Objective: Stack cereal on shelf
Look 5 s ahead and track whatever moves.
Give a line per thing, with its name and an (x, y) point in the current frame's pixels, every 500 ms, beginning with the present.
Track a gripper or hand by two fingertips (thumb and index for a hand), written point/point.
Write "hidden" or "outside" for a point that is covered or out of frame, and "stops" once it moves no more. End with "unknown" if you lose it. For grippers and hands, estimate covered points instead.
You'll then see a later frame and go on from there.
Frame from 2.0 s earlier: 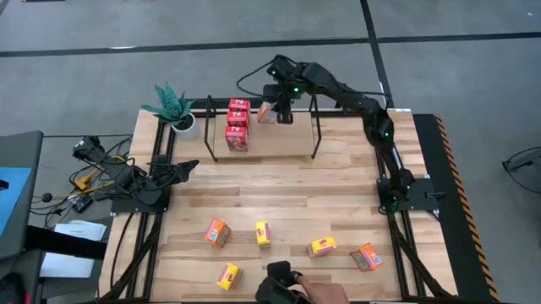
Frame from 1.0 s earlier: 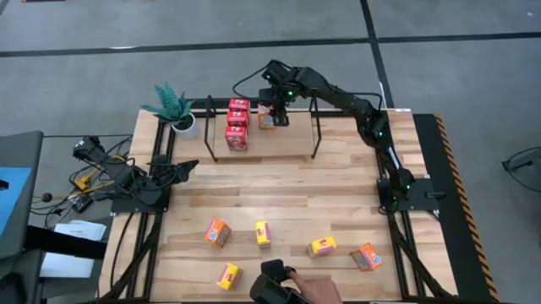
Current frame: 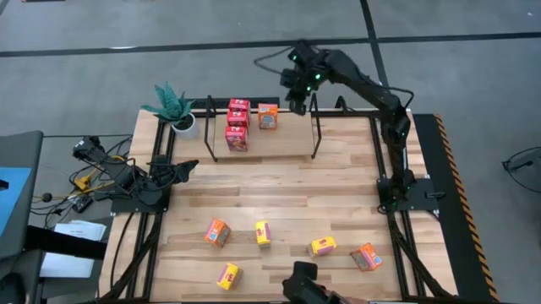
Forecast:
human hand: (313, 301)/(317, 286) outside (296, 295)/(297, 279) (298, 297)/(298, 282) (303, 301)/(304, 286) (303, 296)/(305, 280) (301, 293)/(304, 277) outside outside outside outside
robot's right gripper: (285, 101)/(285, 100) (282, 117)/(282, 117) (272, 110)/(272, 109) (273, 110)/(273, 110) (278, 111)/(278, 111) (278, 113)/(279, 113) (272, 105)/(272, 105) (281, 100)/(281, 98) (322, 132)/(327, 125) (326, 214)/(327, 200) (328, 252)/(325, 232)

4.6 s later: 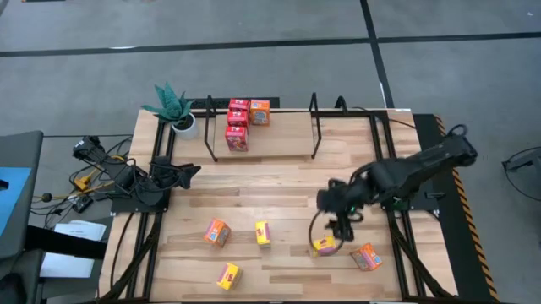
yellow cereal box: (322, 247) (322, 247) (322, 247) (322, 246) (322, 246) hidden hidden hidden hidden hidden (283, 124)
robot's right gripper: (324, 227)/(323, 212) (326, 250)/(323, 229) (322, 254)/(319, 232) (319, 252)/(318, 231) (320, 251)/(319, 231) (319, 253)/(318, 232) (320, 253)/(320, 232) (319, 253)/(320, 234) (320, 247)/(320, 233) (314, 229)/(313, 220) (292, 154)/(291, 146)

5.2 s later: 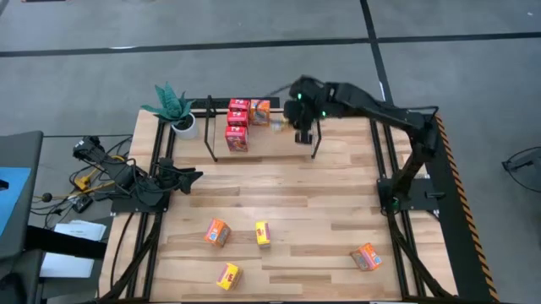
yellow cereal box: (283, 124) (285, 118) (286, 113) stops
robot's right gripper: (289, 127)/(290, 119) (293, 115)/(293, 108) (286, 112)/(286, 106) (286, 116)/(286, 107) (286, 117)/(286, 101) (295, 106)/(298, 86) (315, 157)/(325, 141) (363, 233)/(380, 221) (367, 261)/(384, 248) (361, 263)/(375, 250) (360, 263)/(371, 251)

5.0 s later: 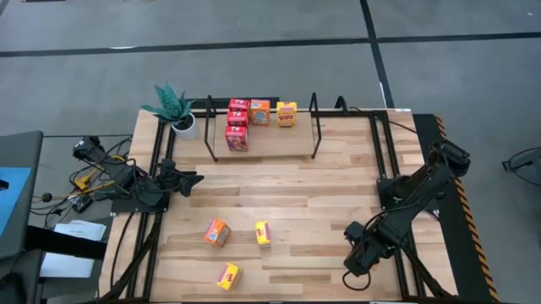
orange cereal box: (366, 258) (358, 250) (339, 218) (299, 157) (273, 134) (270, 132) (267, 131) stops
robot's left gripper: (198, 173)/(204, 177) (198, 173)/(204, 177) (198, 173)/(204, 177) (198, 173)/(204, 176) (197, 170)/(202, 172) (196, 167)/(201, 168) stops
robot's right gripper: (360, 263)/(371, 251) (353, 252)/(359, 244) (337, 223)/(340, 215) (301, 151)/(303, 146) (277, 135)/(277, 128) (275, 136)/(274, 127) (272, 133)/(271, 120) (268, 124)/(267, 110) (274, 131)/(275, 124) (272, 130)/(272, 128) (274, 124)/(275, 123)

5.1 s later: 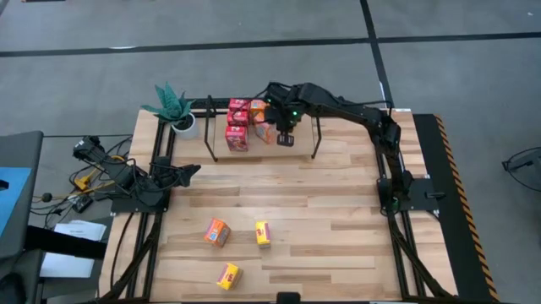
robot's right gripper: (279, 129)/(279, 127) (270, 127)/(270, 126) (273, 135)/(273, 134) (270, 126)/(270, 125) (270, 123)/(270, 122) (274, 125)/(274, 124) (260, 130)/(260, 129) (262, 124)/(262, 123) stops

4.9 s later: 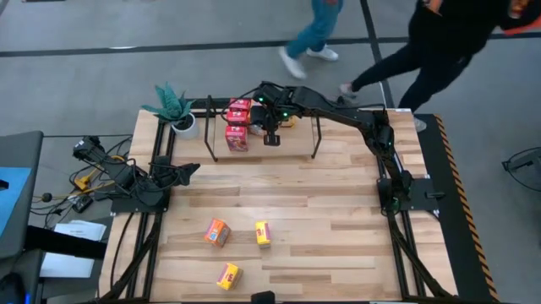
robot's left gripper: (194, 164)/(200, 165) (194, 164)/(200, 165) (194, 164)/(200, 165) (194, 164)/(199, 165) (194, 164)/(199, 165) (195, 165)/(201, 167) (199, 177)/(205, 181) (206, 197)/(206, 203) (198, 206)/(197, 218) (184, 238)/(195, 250) (197, 238)/(210, 247)
robot's right gripper: (260, 126)/(260, 125) (259, 127)/(259, 126) (261, 129)/(261, 128) (263, 124)/(263, 123) (266, 118)/(266, 117) (271, 148)/(271, 145) (275, 201)/(274, 186) (285, 237)/(284, 222) (296, 259)/(294, 243) (280, 247)/(279, 232) (273, 241)/(273, 228)

